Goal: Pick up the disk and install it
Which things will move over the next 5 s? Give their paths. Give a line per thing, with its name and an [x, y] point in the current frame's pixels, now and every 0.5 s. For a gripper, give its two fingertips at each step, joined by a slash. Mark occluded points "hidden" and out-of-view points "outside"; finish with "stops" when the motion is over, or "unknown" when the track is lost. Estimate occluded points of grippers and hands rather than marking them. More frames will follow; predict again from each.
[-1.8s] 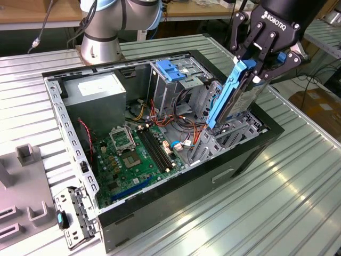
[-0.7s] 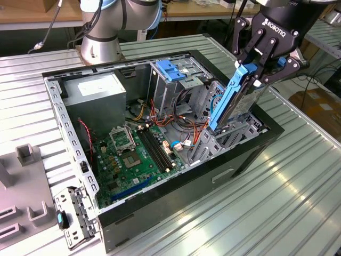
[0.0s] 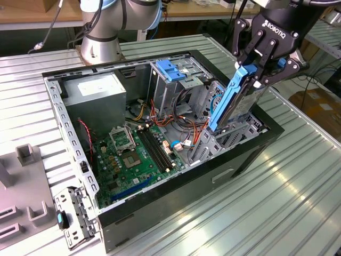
hard disk in blue caddy: [245, 95] [244, 97] [242, 99] [241, 101] [240, 103] [239, 106] [235, 111] [231, 118] [227, 125] [222, 132] [220, 137]
gripper: [238, 82]/[248, 92] [238, 84]/[247, 93] [236, 86]/[246, 96] [236, 88]/[245, 97] [234, 90]/[244, 100] [233, 94]/[242, 103] [231, 98]/[240, 107] [229, 101]/[238, 111] [227, 105]/[235, 114] [225, 109]/[233, 118] [228, 115]/[228, 115]

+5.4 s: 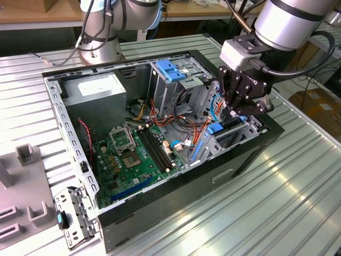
gripper: [227, 117]/[227, 117] [226, 118]/[226, 118] [226, 118]/[226, 118] [226, 118]/[227, 118] [230, 116]/[230, 117] [233, 115]/[233, 115] [234, 114]/[234, 115] [235, 111]/[236, 112] [238, 110]/[238, 111] [241, 109]/[241, 109] [244, 108]/[244, 108]

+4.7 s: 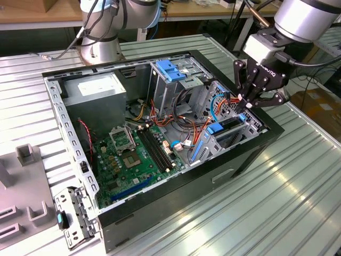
gripper: [242, 109]/[242, 109] [245, 107]/[245, 107] [249, 105]/[249, 105] [251, 103]/[252, 103] [253, 102]/[253, 102] [252, 103]/[253, 103] [252, 101]/[252, 101] [251, 97]/[251, 97] [246, 91]/[251, 94] stops

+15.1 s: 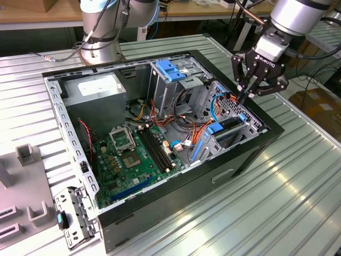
gripper: [240, 98]/[243, 100] [240, 98]/[243, 100] [240, 98]/[243, 100] [240, 98]/[243, 100] [240, 98]/[242, 100] [238, 99]/[240, 101] [238, 100]/[240, 102] [237, 101]/[239, 102] [236, 101]/[238, 103] [237, 104]/[239, 106] [236, 107]/[238, 109]

